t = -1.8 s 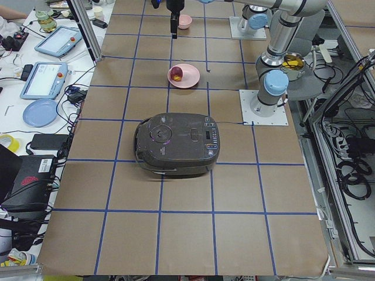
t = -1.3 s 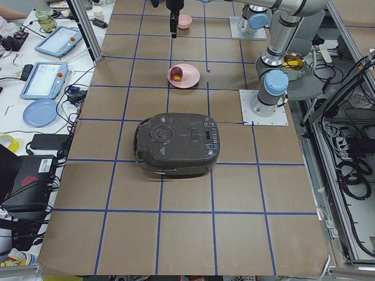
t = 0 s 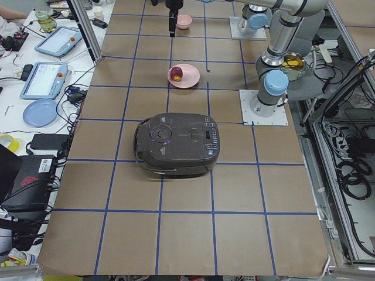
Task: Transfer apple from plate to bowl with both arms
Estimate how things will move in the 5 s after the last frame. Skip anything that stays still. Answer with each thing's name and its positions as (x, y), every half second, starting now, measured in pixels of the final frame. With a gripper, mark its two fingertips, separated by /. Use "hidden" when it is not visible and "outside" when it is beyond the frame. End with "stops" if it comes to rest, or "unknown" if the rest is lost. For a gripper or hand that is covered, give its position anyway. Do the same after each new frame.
red-yellow apple: (176, 74) (176, 74) (176, 74) (176, 74) (176, 74) (176, 74) (176, 74) (176, 74) (176, 74) (176, 73) (173, 67)
left gripper: (172, 37)/(172, 33) (172, 39)/(172, 35) (170, 43)/(170, 39) (168, 52)/(168, 48) (168, 59)/(169, 55) (170, 66)/(171, 61) (173, 72)/(173, 67) (175, 75)/(175, 70) (175, 76)/(175, 71) (176, 76)/(176, 71) (172, 70)/(173, 65)
right gripper: outside outside outside outside outside outside (183, 16)/(182, 13) (182, 18)/(182, 15) (179, 19)/(179, 16) (176, 20)/(176, 17) (175, 28)/(175, 26)

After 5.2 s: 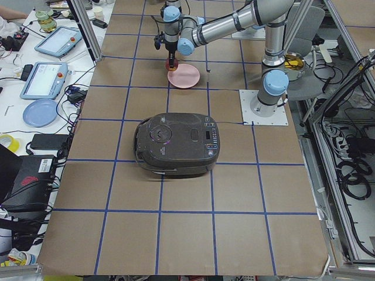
red-yellow apple: (172, 64) (172, 59) (173, 54) (177, 49) (178, 45) (180, 41) stops
left gripper: (171, 67)/(172, 63) (172, 62)/(172, 57) (173, 57)/(173, 52) (177, 52)/(177, 47) (179, 47)/(179, 43) (180, 43)/(180, 39) (180, 42)/(180, 38) (180, 43)/(180, 38) (180, 45)/(180, 40) (178, 48)/(178, 43) (176, 51)/(176, 47)
right gripper: (175, 32)/(175, 29) (177, 35)/(177, 33) (179, 39)/(179, 37) (178, 34)/(178, 31) outside outside outside outside outside outside outside

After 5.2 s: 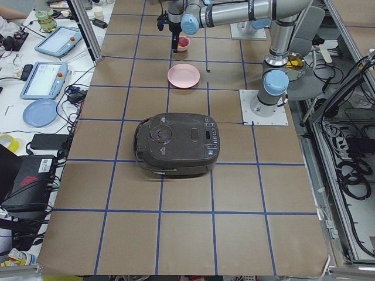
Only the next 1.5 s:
left gripper: (175, 53)/(175, 48) (172, 45)/(173, 40) (170, 39)/(171, 35) (169, 40)/(170, 36)

